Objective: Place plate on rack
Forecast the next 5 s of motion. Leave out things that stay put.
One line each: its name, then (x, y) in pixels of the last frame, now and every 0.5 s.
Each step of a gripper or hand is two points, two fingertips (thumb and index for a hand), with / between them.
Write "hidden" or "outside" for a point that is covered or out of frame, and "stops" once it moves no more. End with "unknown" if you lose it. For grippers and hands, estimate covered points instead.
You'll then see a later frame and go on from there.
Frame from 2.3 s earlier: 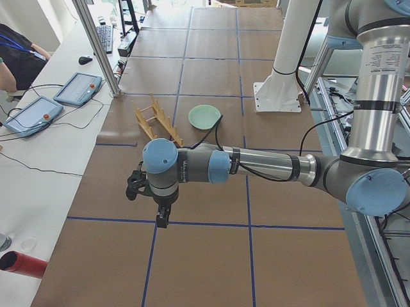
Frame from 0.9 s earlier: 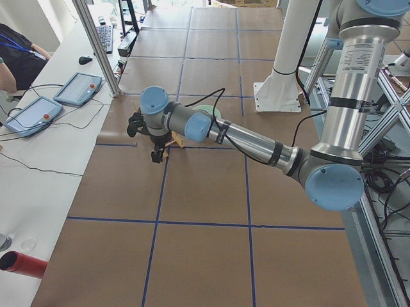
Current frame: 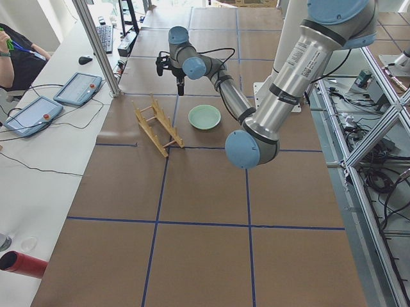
light green plate: (204, 117) (204, 117) (204, 117) (204, 117) (205, 118) (205, 119) (205, 117) (205, 113) (203, 106) (193, 78) (154, 60)
stick with green handle: (3, 33) (14, 36) (25, 39) (33, 41) (33, 41) (33, 41) (28, 37) (19, 31) (11, 27) (13, 36) (14, 35)
human hand on the left: (6, 34)/(10, 37) (16, 39)/(21, 42) (27, 44)/(32, 46) (35, 48)/(40, 50) (35, 48)/(40, 50) (35, 49)/(40, 51) (32, 48)/(37, 50) (27, 46)/(32, 47) (22, 44)/(28, 44) (21, 44)/(27, 44) (25, 46)/(31, 46)
robot's left gripper: (182, 96)/(182, 82) (195, 99)/(194, 89) (202, 106)/(200, 98) (203, 110)/(202, 105) (203, 111)/(203, 108) (203, 111)/(203, 109) (203, 112)/(203, 111) (203, 111)/(203, 111) (201, 87)/(201, 87) (183, 52)/(183, 52) (155, 39)/(155, 38)

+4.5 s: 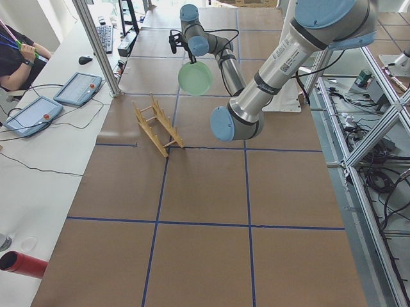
light green plate: (195, 79) (156, 61) (149, 70) (144, 82) (139, 94) (141, 98) (143, 102) stops
robot's left gripper: (184, 54)/(184, 53) (157, 39)/(157, 38) (141, 54)/(140, 53) (138, 71)/(138, 71) (136, 77)/(135, 76) (139, 84)/(139, 84) (139, 88)/(139, 86) (142, 93)/(136, 81) (159, 111)/(154, 95) (168, 138)/(168, 122) (156, 167)/(165, 152)

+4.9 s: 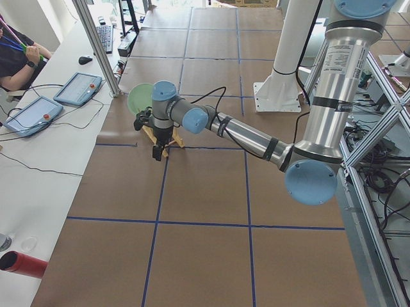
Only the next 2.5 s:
robot's left gripper: (159, 159)/(166, 144) (159, 201)/(168, 180) (168, 219)/(174, 196) (173, 228)/(178, 204) (173, 232)/(178, 208) (172, 232)/(178, 208)

